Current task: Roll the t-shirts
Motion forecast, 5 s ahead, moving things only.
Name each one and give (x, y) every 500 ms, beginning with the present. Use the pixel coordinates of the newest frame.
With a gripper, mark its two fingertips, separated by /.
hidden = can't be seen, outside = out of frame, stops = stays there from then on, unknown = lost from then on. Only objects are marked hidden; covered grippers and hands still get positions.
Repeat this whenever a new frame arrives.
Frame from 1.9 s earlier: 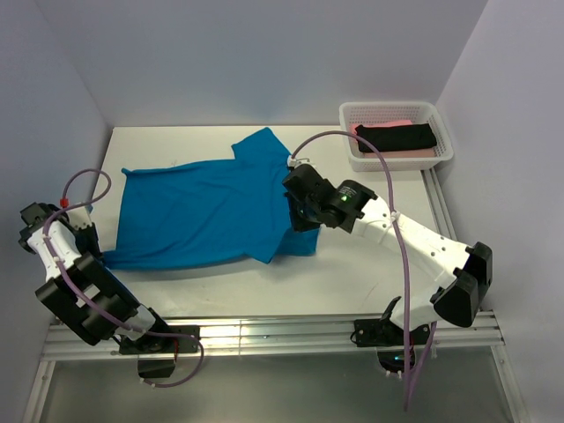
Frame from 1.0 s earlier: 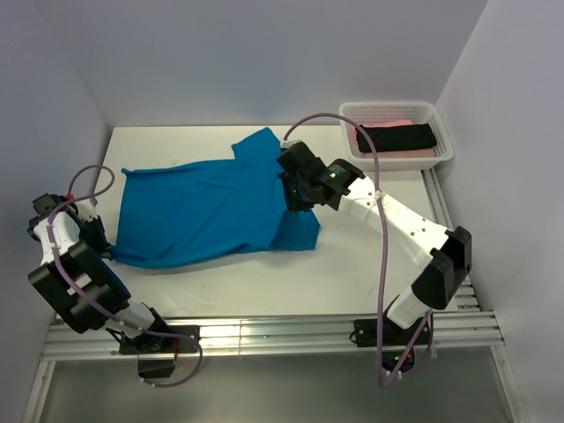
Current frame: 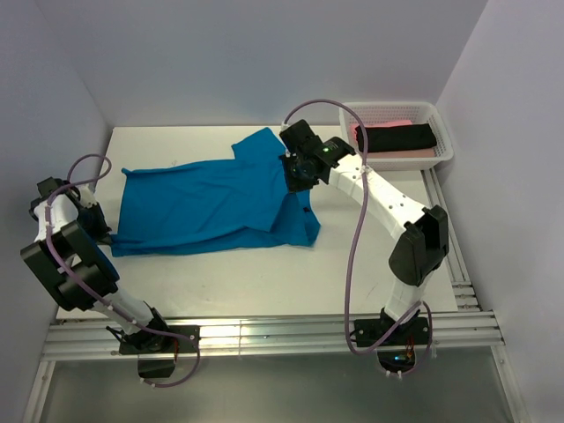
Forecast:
robot's left gripper: (113, 242)/(113, 242) (113, 238)/(113, 238) (112, 235)/(112, 235) (111, 232)/(111, 232) (112, 233)/(112, 233) (101, 234)/(126, 223) (107, 244)/(133, 241) (110, 254)/(134, 252) stops
robot's right gripper: (292, 191)/(292, 191) (290, 184)/(290, 184) (288, 178)/(288, 178) (289, 176)/(289, 176) (284, 166)/(284, 166) (273, 165)/(292, 162) (300, 225)/(318, 223) (296, 224)/(310, 221) (298, 227)/(306, 225) (303, 238)/(303, 238) (311, 242)/(311, 242)

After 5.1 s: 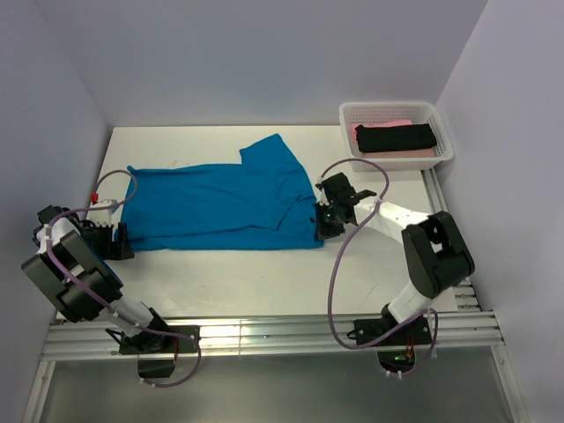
robot's left gripper: (111, 254)/(133, 255) (112, 253)/(132, 254) (109, 248)/(128, 248) (122, 247)/(124, 247) stops
robot's right gripper: (316, 239)/(316, 239) (317, 236)/(319, 236) (313, 215)/(316, 215) (272, 215)/(273, 215) (216, 221)/(216, 221) (178, 235)/(178, 235) (178, 236)/(178, 236) (176, 232)/(176, 232) (177, 228)/(177, 228) (185, 214)/(185, 214) (174, 245)/(174, 245)

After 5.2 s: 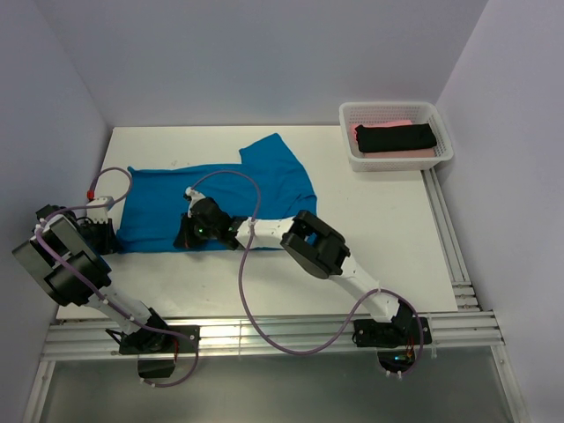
robot's right gripper: (175, 245)/(175, 245) (171, 241)/(171, 241) (177, 239)/(177, 239) (178, 233)/(178, 233) (182, 226)/(182, 226) (207, 210)/(207, 210) (261, 231)/(269, 229) (273, 237)/(282, 238) (269, 224)/(277, 226) (268, 226)/(277, 229) (271, 226)/(271, 226)

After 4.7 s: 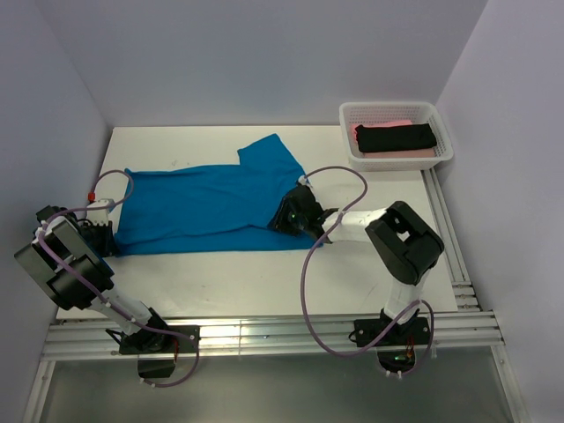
robot's left gripper: (119, 252)/(119, 252) (118, 252)/(118, 252) (118, 252)/(118, 252) (118, 253)/(118, 253) (118, 253)/(118, 253) (100, 249)/(121, 251) (110, 237)/(130, 242) (119, 239)/(131, 247) (112, 239)/(120, 245) (114, 240)/(117, 242) (112, 232)/(112, 232)
robot's right gripper: (269, 225)/(275, 227) (266, 214)/(266, 214) (257, 201)/(257, 201) (244, 187)/(249, 188) (250, 194)/(258, 196) (221, 223)/(221, 223) (213, 241)/(213, 241) stops

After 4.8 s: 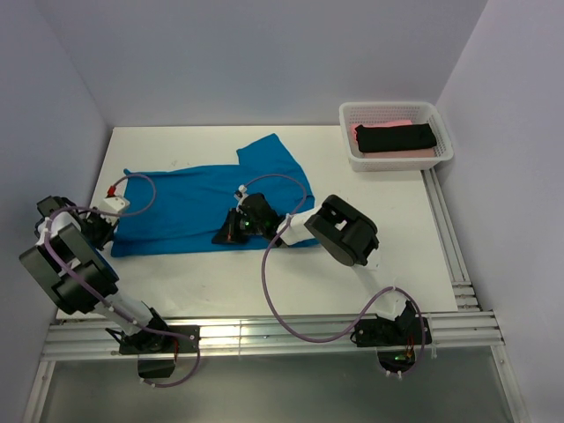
robot's left gripper: (113, 237)/(113, 237) (116, 226)/(116, 226) (116, 217)/(123, 218) (114, 214)/(128, 217) (131, 220)/(143, 232) (154, 214)/(160, 230) (171, 221)/(173, 235) (174, 222)/(175, 236) (173, 215)/(176, 227) (174, 216)/(176, 226) (159, 226)/(161, 242)

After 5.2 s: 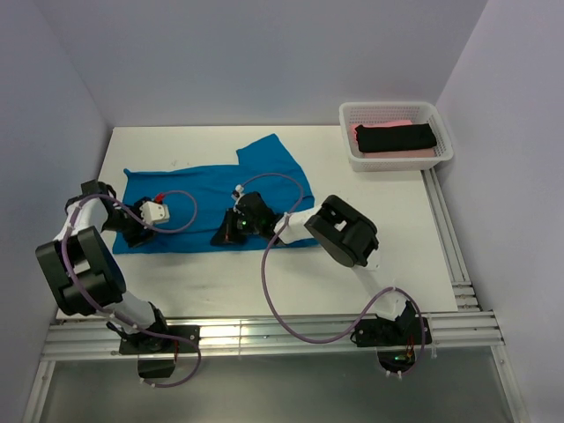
robot's left gripper: (151, 221)/(155, 240) (149, 237)/(156, 254) (142, 241)/(149, 255) (138, 242)/(145, 256) (136, 242)/(143, 257) (123, 233)/(134, 254) (121, 224)/(135, 245) (132, 213)/(147, 230) (125, 202)/(142, 220) (127, 190)/(144, 208) (89, 202)/(115, 213)
robot's right gripper: (211, 243)/(211, 243) (188, 240)/(188, 240) (181, 239)/(181, 239) (183, 232)/(183, 232) (187, 207)/(187, 207) (201, 225)/(201, 225) (195, 247)/(195, 247) (196, 250)/(196, 250) stops

